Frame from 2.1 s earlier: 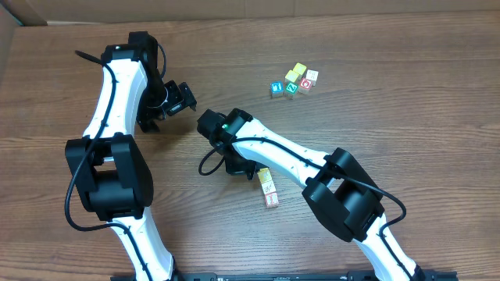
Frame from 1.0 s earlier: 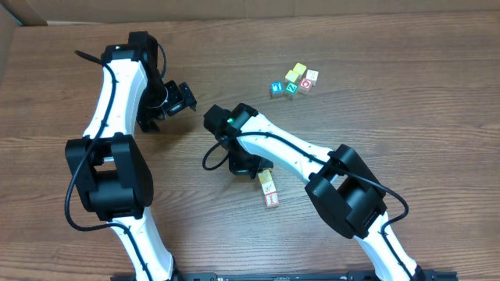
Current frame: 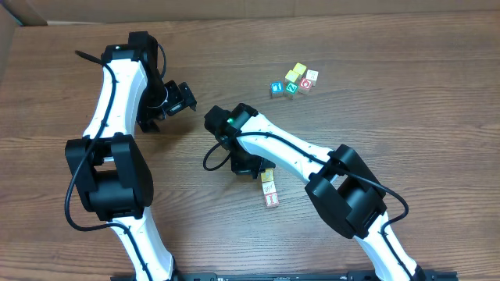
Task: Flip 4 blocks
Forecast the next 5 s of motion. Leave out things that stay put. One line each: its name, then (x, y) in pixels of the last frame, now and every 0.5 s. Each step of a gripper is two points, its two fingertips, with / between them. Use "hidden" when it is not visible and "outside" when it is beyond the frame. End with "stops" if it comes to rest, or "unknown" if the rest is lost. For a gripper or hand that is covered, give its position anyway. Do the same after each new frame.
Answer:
robot's right gripper: (260, 170)/(260, 170) (254, 168)/(254, 168) (261, 139)/(261, 139) (269, 150)/(269, 150) (269, 155)/(269, 155) (268, 154)/(268, 154) (266, 157)/(266, 157) (268, 159)/(268, 159) (269, 149)/(270, 149) (293, 164)/(293, 164) (294, 192)/(294, 192)

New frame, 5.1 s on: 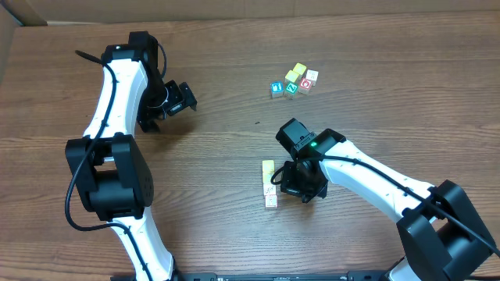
robot's right gripper: (294, 195)/(294, 195) (289, 203)/(289, 203) (283, 201)/(283, 201) (281, 202)/(281, 202) (279, 202)/(279, 202) (291, 199)/(291, 199) (277, 143)/(312, 136) (342, 102)/(383, 109) (353, 100)/(394, 109) (354, 100)/(394, 109) (382, 79)/(429, 94)

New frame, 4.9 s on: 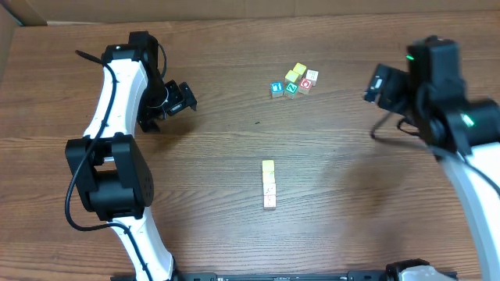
robot's left gripper: (162, 130)/(193, 111) (162, 130)/(193, 111) (162, 130)/(193, 111) (162, 130)/(193, 111) (162, 130)/(193, 111) (162, 130)/(193, 111) (162, 130)/(193, 111) (162, 130)/(193, 111) (162, 130)/(193, 111) (162, 130)/(193, 111) (144, 107)/(179, 85)
robot's right gripper: (374, 81)/(420, 95) (426, 96)/(480, 115) (480, 161)/outside (451, 180)/(496, 194) (448, 148)/(489, 152) (407, 147)/(452, 146) (372, 158)/(415, 153) stops

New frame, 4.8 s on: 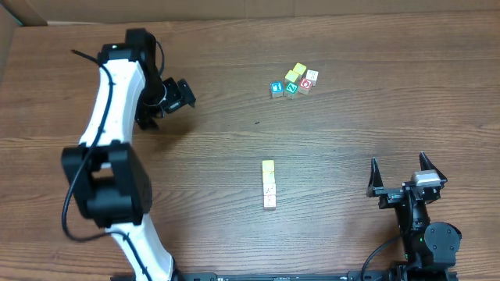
robot's left gripper: (159, 124)/(191, 105) (119, 108)/(160, 84) (89, 175)/(137, 152) (98, 217)/(145, 195) (115, 191)/(155, 178) (89, 161)/(135, 166) (125, 157)/(162, 151) (142, 169)/(181, 163) stops

